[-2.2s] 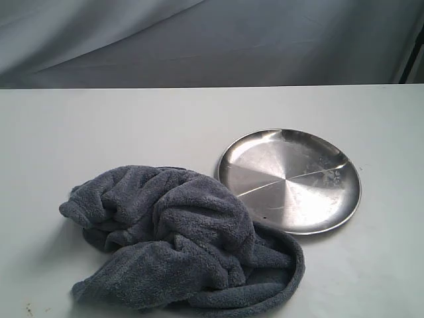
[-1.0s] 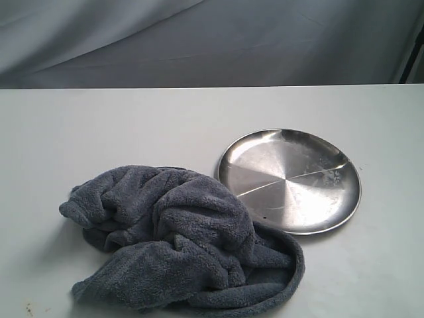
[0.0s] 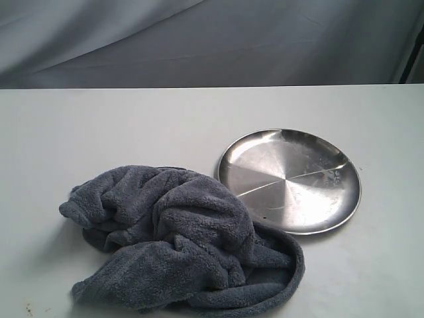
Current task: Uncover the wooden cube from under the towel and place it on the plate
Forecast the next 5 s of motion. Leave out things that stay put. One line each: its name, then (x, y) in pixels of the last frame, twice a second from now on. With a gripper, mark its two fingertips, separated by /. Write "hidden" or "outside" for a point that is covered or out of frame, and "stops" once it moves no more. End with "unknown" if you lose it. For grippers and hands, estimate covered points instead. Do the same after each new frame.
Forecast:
grey towel: (182, 240) (182, 240) (182, 240) (182, 240) (182, 240) (182, 240) (182, 240) (181, 240) (178, 241) (174, 242) (173, 237)
robot's left gripper: outside outside (141, 186)/(145, 189) (207, 152)/(240, 185) (252, 217)/(275, 263) (271, 270)/(298, 316) (275, 278)/outside (275, 294)/outside (280, 305)/(281, 307) (288, 238)/(289, 240) (253, 183)/(255, 185)

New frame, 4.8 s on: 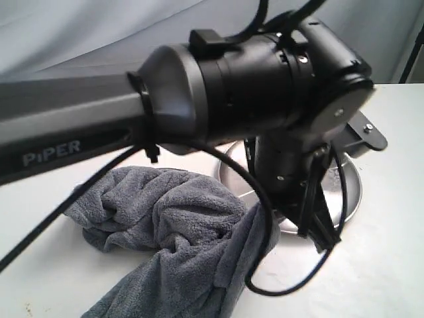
grey towel: (174, 242) (172, 229) (162, 219) (151, 208) (151, 212) (149, 218) (149, 219) (149, 219) (148, 219) (147, 219) (141, 220)
robot's left gripper: (277, 206)/(278, 208) (227, 147)/(229, 149) (165, 145)/(167, 146) (136, 129)/(137, 130) (114, 135)/(134, 153) (99, 106)/(135, 139) (206, 177)/(206, 177) (197, 196)/(222, 218) (187, 197)/(219, 229) (199, 210)/(201, 213) (191, 186)/(193, 189)

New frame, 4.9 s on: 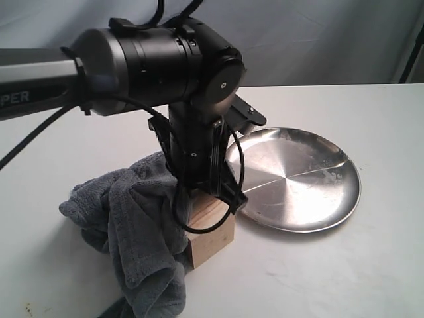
grey towel: (143, 220) (134, 219) (109, 207) (79, 223) (85, 224) stops
robot's left gripper: (194, 197)/(197, 199) (165, 151)/(167, 154) (93, 133)/(96, 135) (23, 187)/(27, 188) outside/(42, 194) (1, 139)/(55, 152) (47, 116)/(94, 136) (144, 132)/(182, 177) (178, 169)/(214, 216) (178, 188)/(213, 233) (178, 187)/(213, 232)

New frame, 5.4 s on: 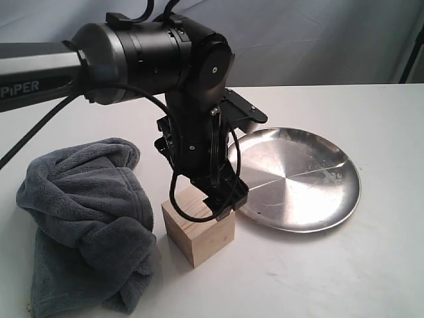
wooden cube: (199, 223) (199, 223) (199, 223) (199, 224) (198, 224) (196, 217) (214, 185) (241, 146) (263, 133) (268, 157) (264, 169)
robot's left gripper: (186, 178)/(224, 221) (189, 188)/(226, 231) (188, 195)/(224, 238) (187, 211)/(222, 254) (191, 213)/(221, 250) (183, 211)/(211, 250) (199, 174)/(233, 209) (227, 131)/(269, 159) (254, 115)/(300, 137) (253, 156)/(294, 179) (249, 171)/(288, 194)

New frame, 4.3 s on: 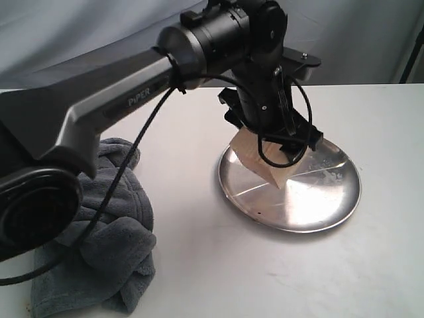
wooden cube: (269, 152) (265, 164) (262, 176) (266, 178) stops
robot's left gripper: (256, 140)/(298, 162) (250, 169)/(289, 192) (249, 171)/(288, 194) (247, 168)/(291, 195) (249, 156)/(296, 183) (265, 111)/(316, 135) (237, 87)/(256, 99) (185, 70)/(186, 70) (85, 79)/(85, 79) outside outside

